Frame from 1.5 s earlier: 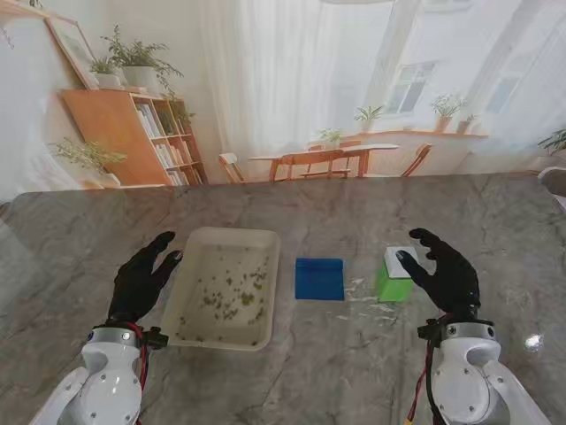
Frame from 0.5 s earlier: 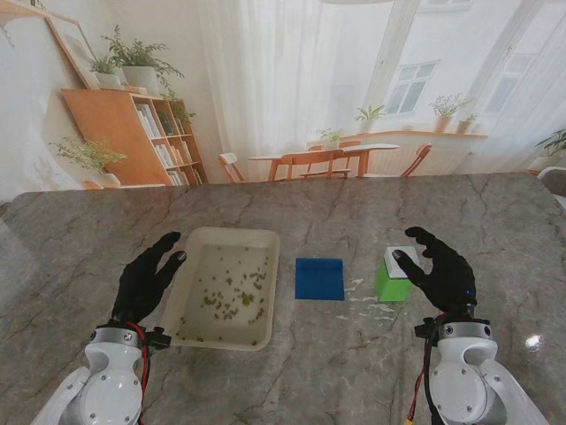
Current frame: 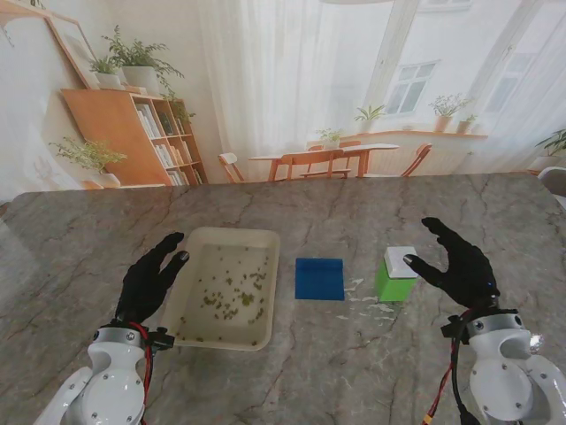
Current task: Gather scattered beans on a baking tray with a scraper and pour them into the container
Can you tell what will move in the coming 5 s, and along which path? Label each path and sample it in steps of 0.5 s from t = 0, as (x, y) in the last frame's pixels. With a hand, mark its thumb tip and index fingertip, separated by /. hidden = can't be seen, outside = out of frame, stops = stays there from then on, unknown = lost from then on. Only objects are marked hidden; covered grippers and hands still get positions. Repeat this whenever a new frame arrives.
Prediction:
green square bottle: (394, 280) (394, 280) (394, 280) (394, 280) (391, 280) (389, 280) (386, 282) (386, 278) (366, 270) (333, 261) (301, 252)
white square cap: (402, 262) (402, 262) (402, 262) (400, 262) (395, 262) (390, 262) (383, 263) (384, 256) (363, 248) (325, 243) (288, 238)
left hand: (186, 255)/(181, 235) (192, 255)/(188, 236) (199, 254)/(195, 237) (204, 254)/(201, 237) (204, 255)/(200, 238) (203, 255)/(200, 238) (203, 255)/(199, 239) (201, 256)/(197, 239) (205, 250)/(199, 228) (212, 239)/(204, 211) (220, 230)/(209, 194)
right hand: (406, 259)/(423, 220) (406, 276)/(422, 236) (407, 293)/(421, 252) (405, 305)/(418, 263) (396, 299)/(410, 261) (386, 293)/(402, 259) (382, 296)/(393, 258) (380, 292)/(395, 255) (360, 286)/(376, 247) (328, 281)/(341, 234) (297, 276)/(307, 222)

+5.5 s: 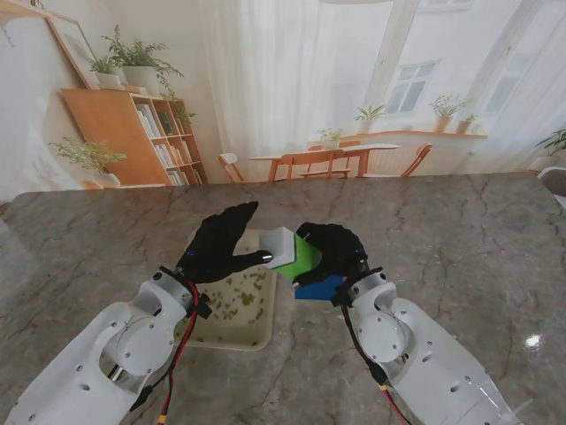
white square cap: (278, 247) (277, 247) (276, 247) (277, 246) (279, 245) (285, 236) (277, 240) stops
left hand: (270, 258)/(256, 204) (280, 258)/(263, 213) (290, 258)/(270, 223) (291, 253)/(272, 216) (291, 245)/(272, 205) (261, 265)/(258, 201) (268, 271)/(273, 211) (276, 270)/(285, 222) (285, 266)/(283, 222) (294, 261)/(277, 223) (297, 254)/(273, 221)
right hand: (294, 283)/(298, 231) (295, 284)/(298, 232) (296, 285)/(299, 234) (297, 284)/(300, 233) (297, 283)/(302, 232) (298, 277)/(310, 228) (291, 282)/(302, 230) (289, 286)/(299, 234) (290, 288)/(302, 235) stops

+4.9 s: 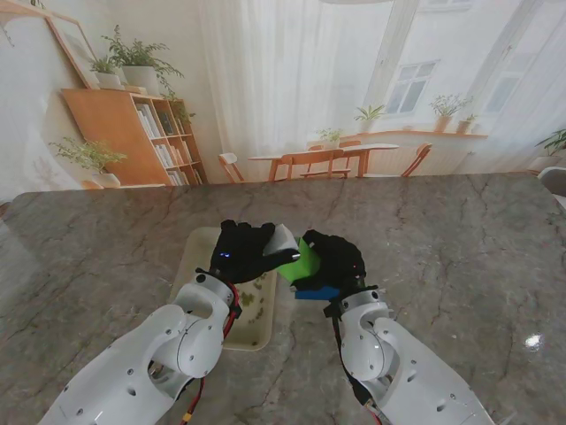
green square bottle: (297, 260) (292, 254) (290, 250) (288, 258) (290, 263) (293, 261) (295, 261) (296, 262) (294, 259) (290, 256) (288, 254)
white square cap: (280, 244) (276, 237) (277, 233) (276, 243) (277, 250) (277, 248) (279, 244) (286, 246) (282, 244) (275, 239) (272, 234)
left hand: (298, 256)/(273, 227) (290, 247)/(270, 197) (265, 263)/(265, 201) (267, 270)/(281, 207) (272, 273)/(290, 227) (281, 271)/(283, 225) (292, 265)/(277, 225) (299, 267)/(281, 228) (294, 267)/(279, 225) (287, 262)/(268, 220) (283, 256)/(264, 216)
right hand: (293, 287)/(304, 236) (287, 280)/(301, 230) (284, 278)/(301, 226) (282, 285)/(295, 230) (285, 289)/(294, 233) (287, 288)/(298, 233) (290, 289)/(302, 235) (291, 291)/(302, 236) (288, 289)/(300, 233) (285, 285)/(295, 229) (283, 283)/(294, 226)

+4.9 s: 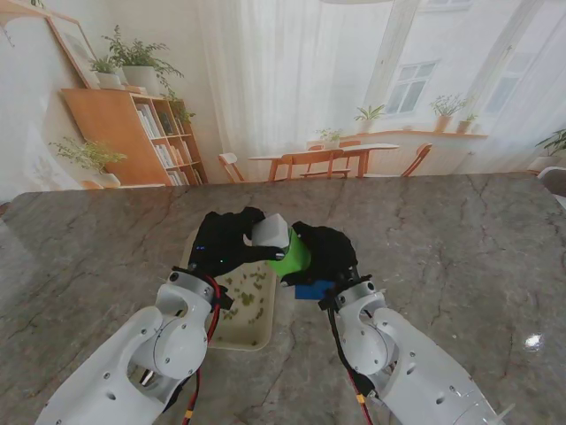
green square bottle: (287, 253) (289, 255) (289, 256) (288, 257) (297, 249) (310, 243) (316, 241) (313, 243) (311, 244) (312, 244) (315, 249)
white square cap: (271, 234) (277, 236) (275, 233) (254, 218) (210, 217) (166, 232) (134, 248) (124, 258) (128, 257) stops
left hand: (282, 255)/(263, 215) (286, 260)/(269, 218) (288, 255)/(262, 218) (268, 241)/(240, 202) (222, 240)/(199, 198) (175, 253)/(158, 212) (141, 267)/(127, 229) (131, 275)/(117, 240) (133, 273)/(121, 243) (139, 268)/(122, 238) (159, 265)/(141, 234)
right hand: (283, 282)/(294, 226) (285, 285)/(295, 228) (287, 286)/(297, 229) (287, 287)/(296, 231) (294, 280)/(310, 225) (304, 274)/(325, 220) (310, 273)/(332, 219) (307, 275)/(327, 221) (307, 276)/(326, 221) (307, 276)/(327, 221) (308, 280)/(330, 226)

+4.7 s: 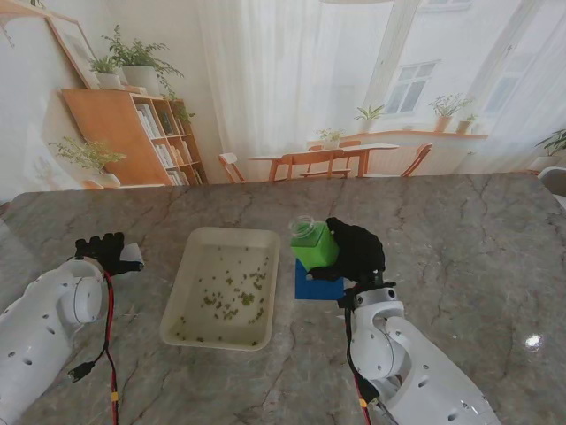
green square bottle: (313, 244) (316, 252) (319, 259) (319, 274) (311, 300) (302, 319) (298, 326) (299, 325) (298, 322) (297, 323) (298, 329)
left hand: (141, 266)/(121, 235) (171, 265)/(154, 233) (201, 265)/(186, 231) (224, 270)/(211, 236) (232, 279)/(220, 246) (229, 281)/(218, 248) (228, 281)/(216, 247) stops
right hand: (308, 276)/(328, 221) (308, 282)/(332, 229) (308, 289)/(335, 237) (307, 304)/(334, 253) (302, 331)/(323, 280) (297, 349)/(310, 296) (295, 355)/(303, 301) (296, 353)/(304, 302) (297, 349)/(305, 301) (296, 351)/(305, 302) (297, 357)/(307, 306)

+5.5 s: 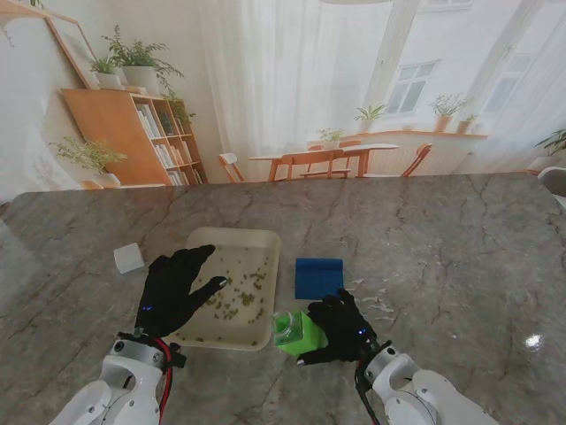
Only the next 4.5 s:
right hand: (298, 361)/(309, 308) (300, 364)/(313, 311) (300, 357)/(310, 321) (303, 362)/(313, 321) (314, 366)/(319, 325) (334, 347)/(339, 307) (338, 302)/(347, 263) (318, 268)/(324, 227) (311, 266)/(311, 224) (316, 271)/(313, 232)

